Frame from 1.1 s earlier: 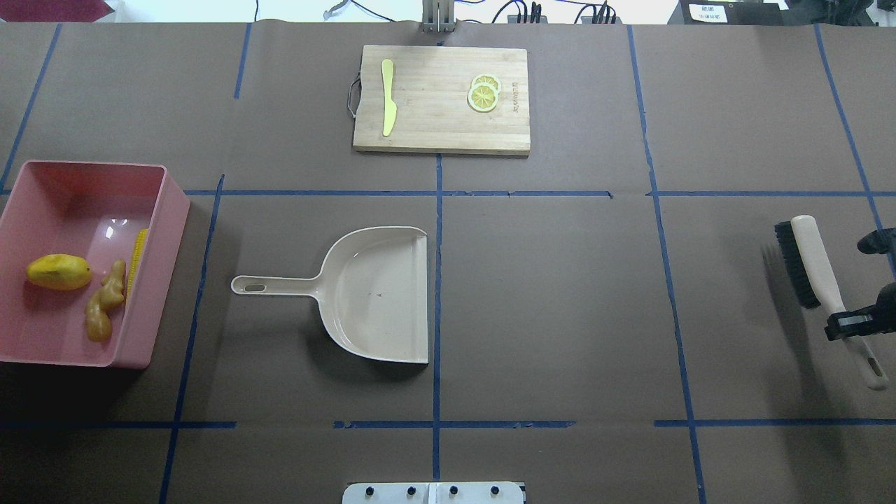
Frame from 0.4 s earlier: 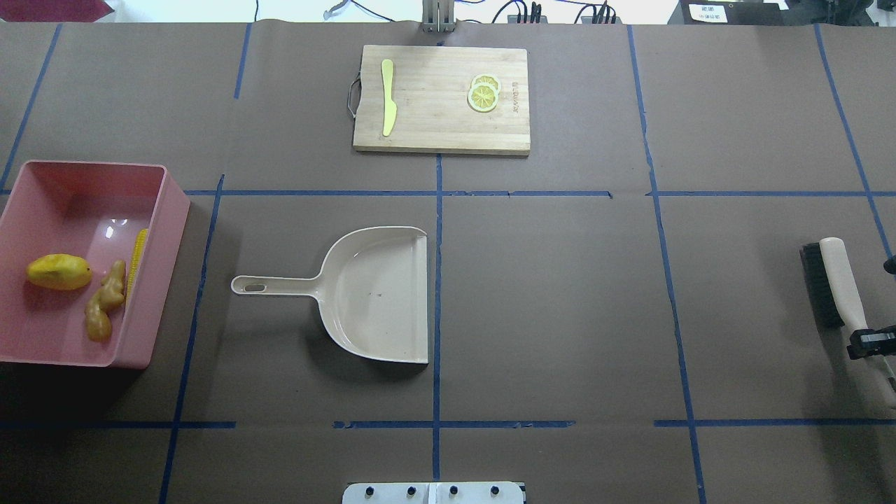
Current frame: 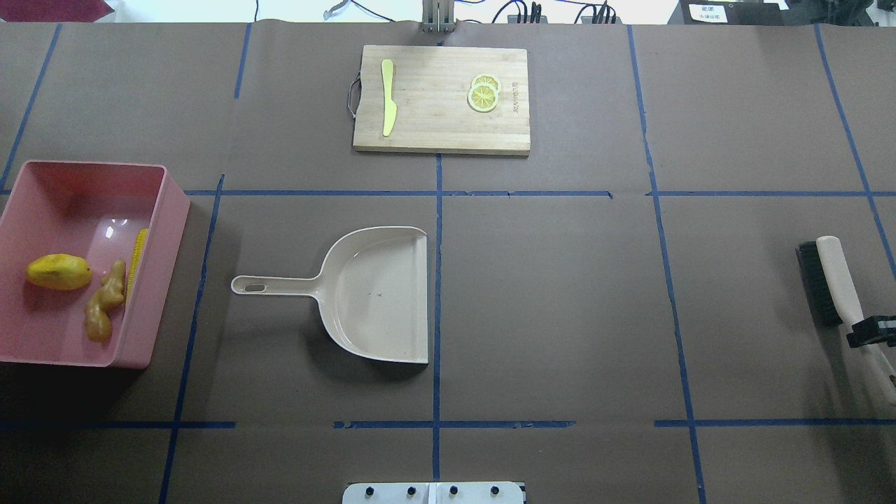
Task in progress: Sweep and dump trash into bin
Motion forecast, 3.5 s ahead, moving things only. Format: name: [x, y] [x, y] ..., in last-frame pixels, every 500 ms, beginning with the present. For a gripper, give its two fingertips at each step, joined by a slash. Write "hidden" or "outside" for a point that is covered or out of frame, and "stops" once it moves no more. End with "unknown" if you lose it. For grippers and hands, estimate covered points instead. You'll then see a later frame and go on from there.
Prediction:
robot's right gripper: [850, 342]/[880, 341] outside outside outside outside outside outside outside

